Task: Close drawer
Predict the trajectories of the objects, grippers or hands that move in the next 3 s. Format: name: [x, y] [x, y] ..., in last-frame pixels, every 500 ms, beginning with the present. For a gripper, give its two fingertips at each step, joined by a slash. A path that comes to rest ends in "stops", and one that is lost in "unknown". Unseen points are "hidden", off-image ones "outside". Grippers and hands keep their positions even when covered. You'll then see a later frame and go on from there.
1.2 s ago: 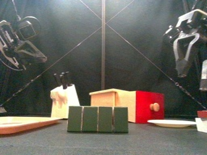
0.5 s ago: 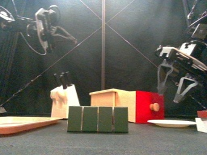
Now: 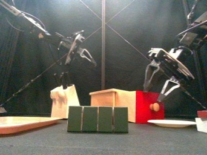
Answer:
wooden drawer with red front: [137, 106] [135, 106] [133, 105] [130, 105] [122, 105] [115, 105] [115, 105]
left gripper: [96, 65]/[95, 66] [99, 74]/[97, 75] [102, 84]/[100, 84] [104, 91]/[102, 92] [104, 91]/[102, 92] [104, 91]/[102, 92] [107, 84]/[105, 85]
right gripper: [145, 92]/[159, 101] [143, 93]/[157, 102] [142, 94]/[155, 102] [139, 95]/[152, 103] [130, 96]/[142, 102] [120, 96]/[132, 102] [122, 84]/[132, 91]

